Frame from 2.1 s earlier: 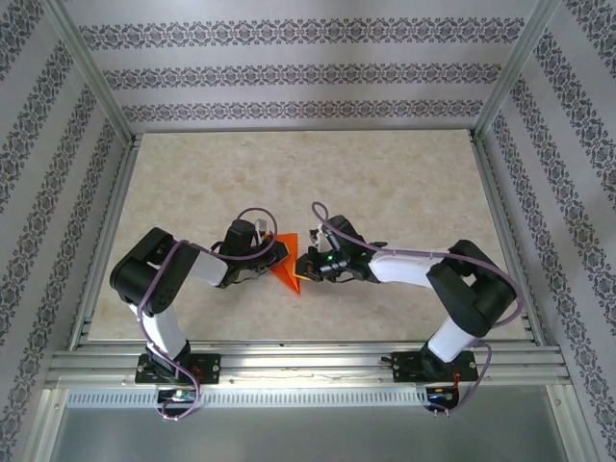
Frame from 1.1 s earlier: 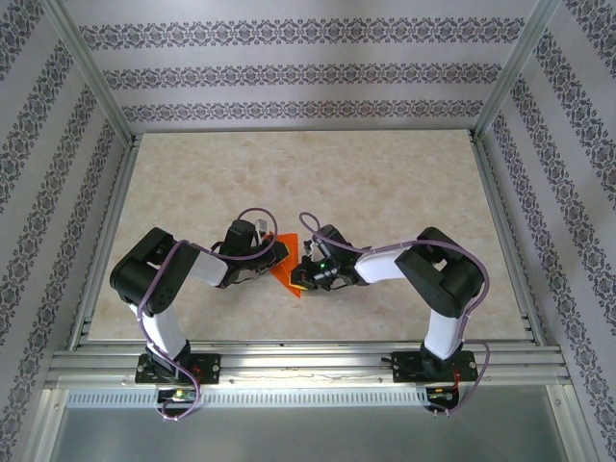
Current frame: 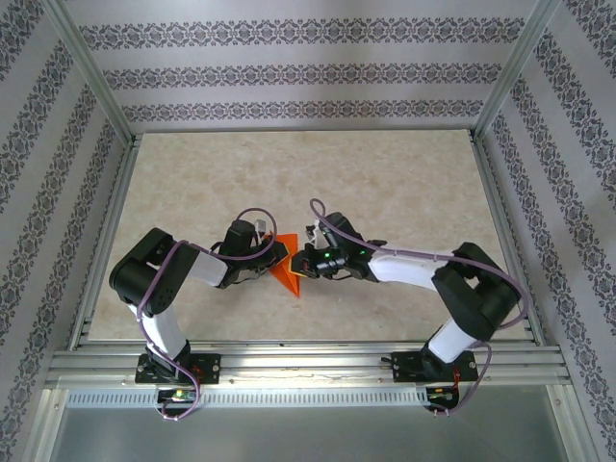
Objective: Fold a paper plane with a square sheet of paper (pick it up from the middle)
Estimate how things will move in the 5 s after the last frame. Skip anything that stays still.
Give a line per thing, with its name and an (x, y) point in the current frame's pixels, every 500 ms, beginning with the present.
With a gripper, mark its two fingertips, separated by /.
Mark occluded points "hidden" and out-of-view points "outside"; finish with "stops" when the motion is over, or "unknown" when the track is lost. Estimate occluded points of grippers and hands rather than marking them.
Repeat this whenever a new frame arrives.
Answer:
orange folded paper: (285, 260) (285, 262) (286, 264) (289, 267) stops
robot's left gripper: (288, 252)/(288, 252) (288, 252)/(288, 252) (286, 245)/(288, 243) (292, 260)/(293, 259) (293, 273)/(295, 272) (293, 271)/(294, 270) (290, 255)/(291, 254) (289, 260)/(290, 259) (290, 256)/(292, 255) (297, 269)/(299, 268) (294, 264)/(296, 264)
robot's right gripper: (289, 270)/(290, 270) (287, 274)/(287, 275) (296, 285)/(296, 285) (303, 288)/(303, 288) (303, 288)/(303, 288) (303, 288)/(303, 288) (305, 288)/(305, 288) (297, 283)/(297, 283) (300, 289)/(300, 289) stops

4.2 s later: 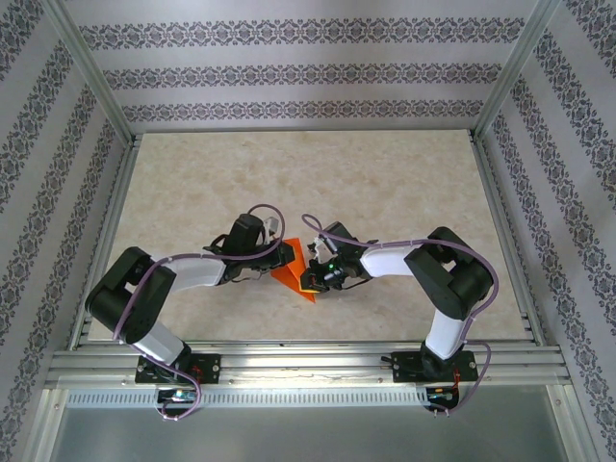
orange folded paper: (292, 268) (292, 267) (293, 266) (294, 265) (296, 266) (299, 268) (300, 268) (301, 268) stops
robot's left gripper: (294, 257)/(296, 256) (296, 269)/(298, 269) (292, 257)/(294, 256) (279, 236)/(281, 235) (276, 218)/(278, 217) (285, 240)/(287, 239) (294, 249)/(296, 249) (296, 246)/(298, 245) (301, 257)/(303, 256) stops
robot's right gripper: (301, 289)/(301, 289) (301, 289)/(301, 289) (302, 288)/(302, 288) (303, 289)/(303, 289) (308, 291)/(308, 291) (310, 291)/(310, 292) (311, 291)/(311, 292) (313, 292)/(313, 292) (313, 292)/(313, 292) (306, 277)/(306, 277) (303, 278)/(303, 278)

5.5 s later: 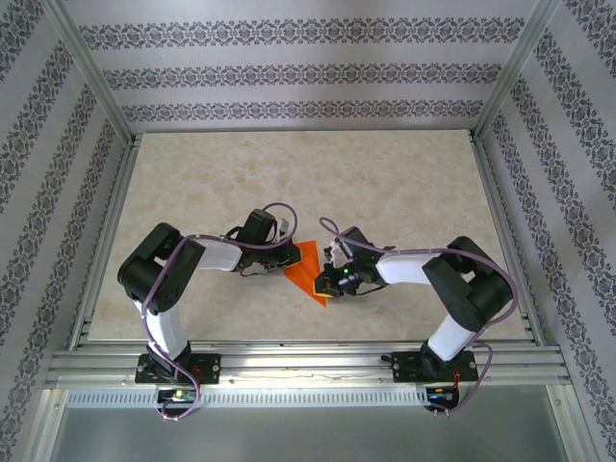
robot's left gripper: (301, 259)/(301, 259) (300, 260)/(301, 260) (295, 261)/(295, 261) (290, 262)/(290, 261) (290, 262)/(290, 261) (290, 261)/(291, 261) (297, 254)/(297, 253) (295, 265)/(295, 265) (284, 255)/(286, 254) (270, 237)/(272, 236) (291, 244)/(293, 244)
robot's right gripper: (314, 293)/(315, 293) (327, 308)/(327, 308) (329, 280)/(330, 281) (320, 272)/(321, 272) (305, 274)/(305, 274) (303, 279)/(303, 279) (304, 283)/(304, 283) (305, 283)/(305, 283) (306, 283)/(306, 283) (306, 283)/(306, 283) (306, 275)/(308, 276)

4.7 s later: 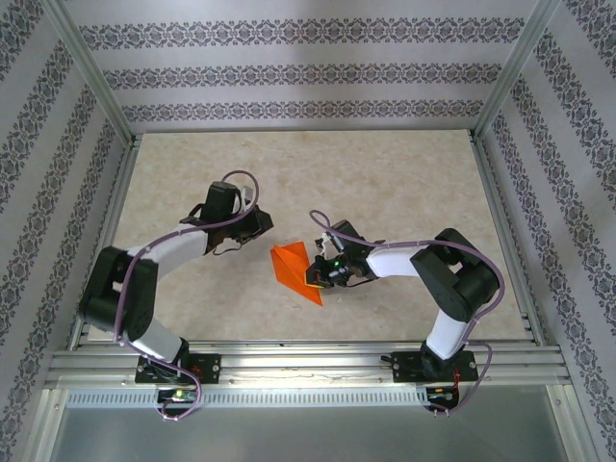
orange folded paper: (295, 270) (296, 271) (297, 272) (298, 272) (298, 272) (298, 272) (299, 272) (299, 272) (324, 237) (359, 208) (362, 215)
robot's left gripper: (272, 226)/(273, 225) (296, 255)/(298, 254) (294, 262)/(296, 261) (294, 264)/(296, 263) (295, 263)/(296, 262) (294, 263)/(296, 262) (295, 263)/(296, 262) (295, 262)/(297, 261) (285, 230)/(296, 226) (234, 234)/(264, 229) (220, 242)/(250, 236)
robot's right gripper: (306, 283)/(306, 283) (320, 269)/(323, 270) (326, 302)/(332, 305) (317, 306)/(323, 309) (317, 305)/(324, 309) (316, 303)/(322, 308) (311, 287)/(316, 292) (312, 283)/(313, 284) (328, 261)/(328, 261) (377, 233)/(377, 233) (381, 238)/(381, 238)

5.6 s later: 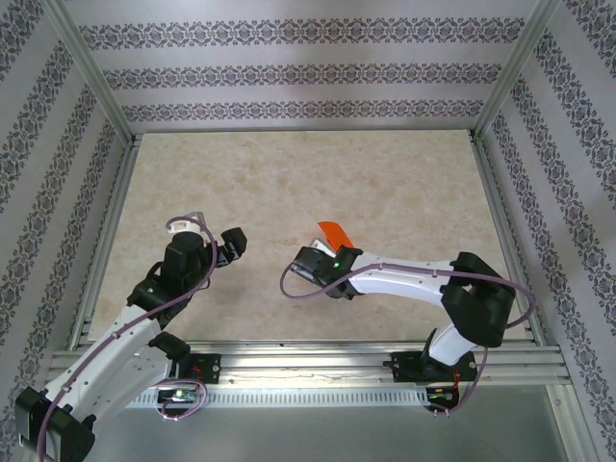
orange folded paper: (340, 244) (325, 259) (323, 263) stops
robot's left gripper: (209, 242)/(239, 233) (211, 245)/(241, 235) (247, 243)/(267, 237) (278, 246)/(291, 240) (287, 247)/(296, 243) (300, 249)/(306, 246) (305, 246)/(309, 243) (308, 251)/(310, 250) (307, 254)/(308, 253) (310, 255)/(311, 254) (312, 254)/(314, 253)
robot's right gripper: (347, 262)/(348, 262) (329, 281)/(332, 278) (327, 259)/(354, 252) (332, 265)/(334, 265) (325, 279)/(326, 279) (317, 281)/(317, 281) (316, 277)/(316, 278) (314, 276)/(316, 278) (340, 255)/(345, 260) (329, 255)/(334, 260) (327, 250)/(330, 253)

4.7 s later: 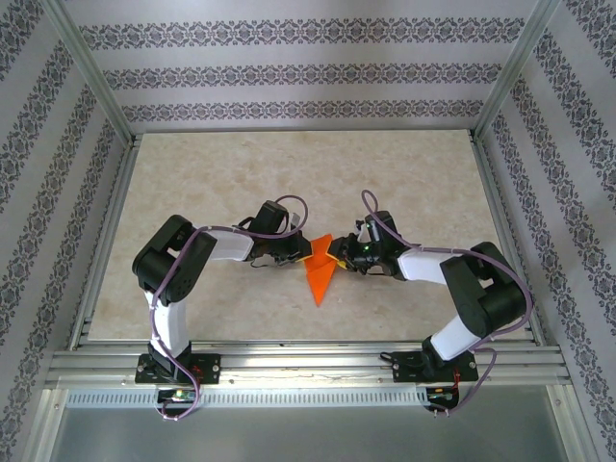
robot's left gripper: (311, 255)/(312, 254) (312, 255)/(313, 254) (312, 255)/(314, 255) (306, 243)/(316, 241) (289, 253)/(300, 253) (313, 269)/(324, 278) (306, 268)/(316, 276) (313, 268)/(324, 279) (312, 272)/(322, 285) (311, 281)/(318, 296) (316, 276)/(324, 288)
robot's right gripper: (327, 252)/(332, 257) (326, 249)/(329, 251) (326, 252)/(326, 252) (331, 250)/(331, 250) (340, 255)/(340, 255) (338, 249)/(338, 250) (336, 255)/(337, 255) stops

